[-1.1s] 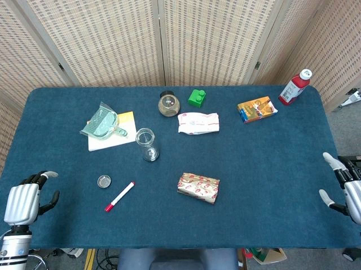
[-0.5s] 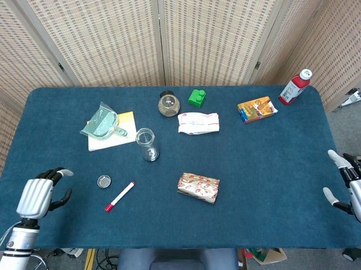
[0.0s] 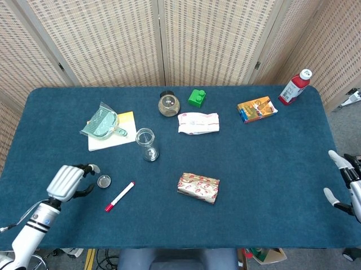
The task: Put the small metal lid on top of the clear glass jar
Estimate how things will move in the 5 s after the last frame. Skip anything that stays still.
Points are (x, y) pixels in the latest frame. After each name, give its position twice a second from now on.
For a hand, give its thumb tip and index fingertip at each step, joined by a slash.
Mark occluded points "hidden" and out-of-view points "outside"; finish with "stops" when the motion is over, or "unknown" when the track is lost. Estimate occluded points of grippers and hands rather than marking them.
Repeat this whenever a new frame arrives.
small metal lid: (104, 181) (104, 181) (104, 181) (104, 181) (104, 182) (103, 179) (101, 169) (113, 154) (131, 143) (140, 134) (143, 135)
left robot hand: (93, 185)/(99, 172) (104, 184)/(109, 172) (108, 184)/(112, 175) (109, 183)/(109, 177) (108, 181)/(106, 179) (106, 178)/(103, 175) (101, 167)/(100, 165) (113, 152)/(112, 150) (132, 141)/(130, 139) (141, 133)/(139, 130) (144, 133)/(142, 130)
right robot hand: (325, 189)/(330, 151) (325, 190)/(330, 152) (328, 191)/(333, 154) (329, 191)/(334, 154) (329, 191)/(334, 153) (328, 190)/(333, 153) (326, 189)/(331, 152) (325, 190)/(329, 152) (325, 190)/(329, 153) (329, 191)/(332, 153) (333, 189)/(338, 150)

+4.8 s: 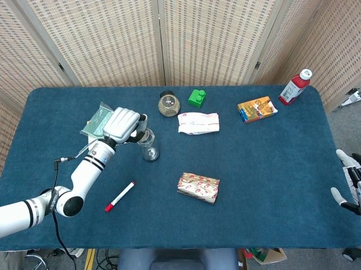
left robot hand: (143, 133)/(141, 130) (144, 133)/(142, 130) (145, 134)/(143, 131) (144, 134)/(142, 132) (143, 135)/(141, 133) (143, 136)/(141, 134) (143, 136)/(141, 133) (142, 135)/(140, 133) (141, 135)/(141, 128) (140, 134)/(148, 107) (136, 139)/(145, 108)
right robot hand: (333, 189)/(337, 150) (334, 189)/(339, 151) (335, 190)/(340, 152) (336, 190)/(341, 152) (336, 190)/(341, 152) (336, 191)/(342, 152) (336, 191)/(342, 152) (335, 191)/(341, 152) (335, 191)/(341, 152) (335, 190)/(340, 152) (339, 187)/(346, 148)

